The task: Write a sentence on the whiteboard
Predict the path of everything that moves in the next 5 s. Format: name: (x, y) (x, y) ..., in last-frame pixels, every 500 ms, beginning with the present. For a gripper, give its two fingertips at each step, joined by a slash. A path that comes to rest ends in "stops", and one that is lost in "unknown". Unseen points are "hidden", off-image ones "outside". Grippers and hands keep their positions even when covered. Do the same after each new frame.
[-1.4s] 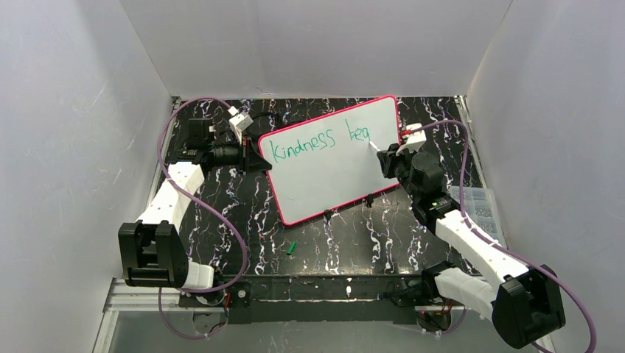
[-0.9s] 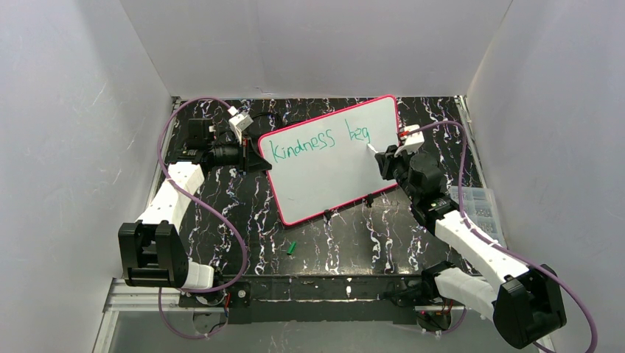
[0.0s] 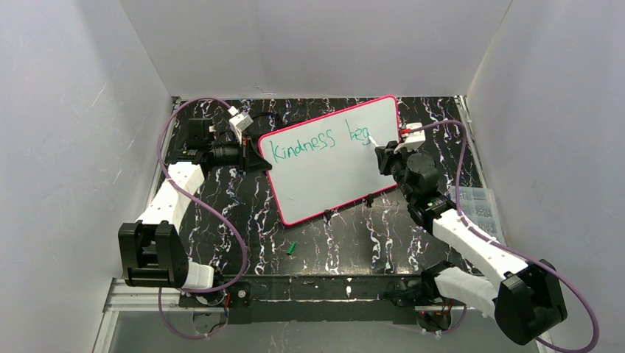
white marker pen: (378, 148) (379, 144) (383, 143) (381, 144) (380, 145) (381, 147) (383, 147) (385, 146) (385, 141) stops
robot's right gripper: (378, 147)/(380, 147) (380, 144)/(382, 144) (384, 143)/(386, 143) (382, 137)/(384, 137) (381, 143)/(382, 143) (381, 146)/(383, 146) (385, 148)/(386, 148) (387, 147)/(388, 147) (386, 141)/(388, 141) (388, 137)/(389, 137) (388, 135)/(390, 135)

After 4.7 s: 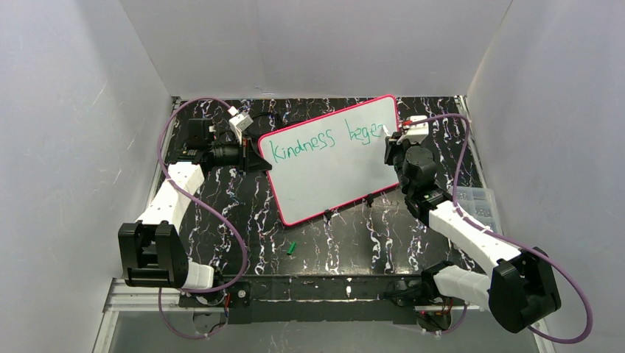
white marker pen: (389, 137) (388, 140) (388, 143) (388, 145) (390, 145) (392, 140) (393, 136) (393, 140) (390, 145) (380, 149) (369, 153)

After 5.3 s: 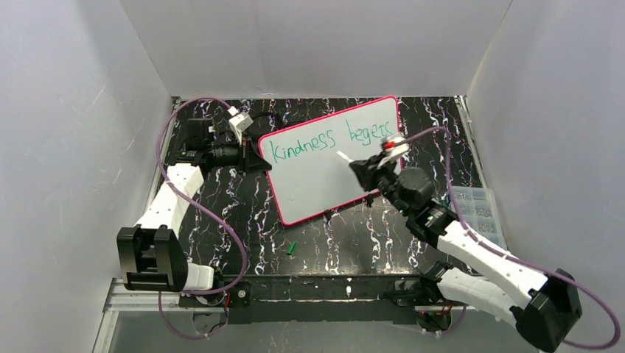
white marker pen: (352, 163) (307, 191) (294, 185) (294, 190) (298, 209) (297, 207) (296, 205) (297, 203) (304, 201) stops
robot's right gripper: (352, 162)/(353, 162) (305, 192)/(307, 191) (293, 185)/(295, 184) (294, 189)/(296, 188) (298, 207)/(299, 206) (301, 198)/(303, 197) (296, 198)/(297, 197) (296, 200)/(297, 199) (304, 200)/(305, 199) stops

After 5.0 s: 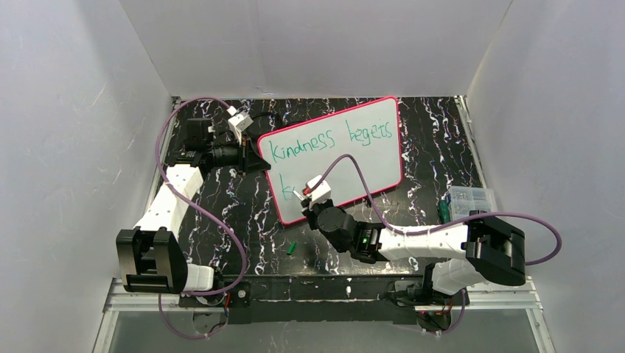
white marker pen: (303, 201) (304, 201) (303, 197) (303, 193) (305, 191) (306, 196) (307, 200) (309, 198) (312, 195) (315, 201) (320, 196)
robot's right gripper: (304, 200)/(305, 199) (303, 202)/(305, 201) (306, 194)/(307, 193) (303, 193)/(305, 193) (306, 191)/(307, 190) (307, 195)/(309, 194) (308, 201)/(309, 201) (309, 198)/(311, 197) (314, 194)/(315, 194) (317, 202)/(319, 201) (322, 195)/(324, 194)

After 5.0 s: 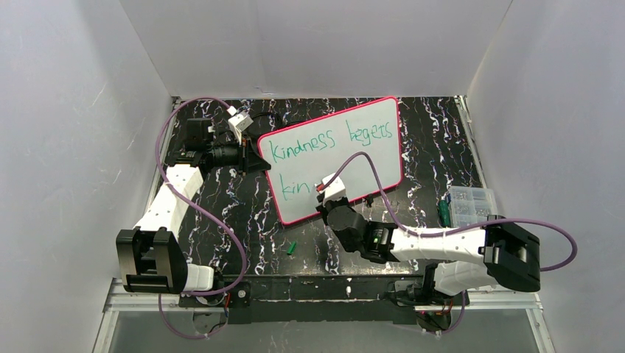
white marker pen: (320, 196) (319, 194) (321, 197) (323, 189) (323, 182) (325, 192) (328, 195) (329, 191) stops
robot's right gripper: (323, 194)/(324, 193) (322, 190)/(323, 189) (323, 198)/(324, 197) (325, 188)/(326, 187) (325, 178)/(327, 177) (324, 192)/(325, 192) (332, 195)/(334, 195) (330, 190)/(332, 189) (329, 192)/(331, 192) (330, 193)/(331, 193) (332, 186)/(333, 186)

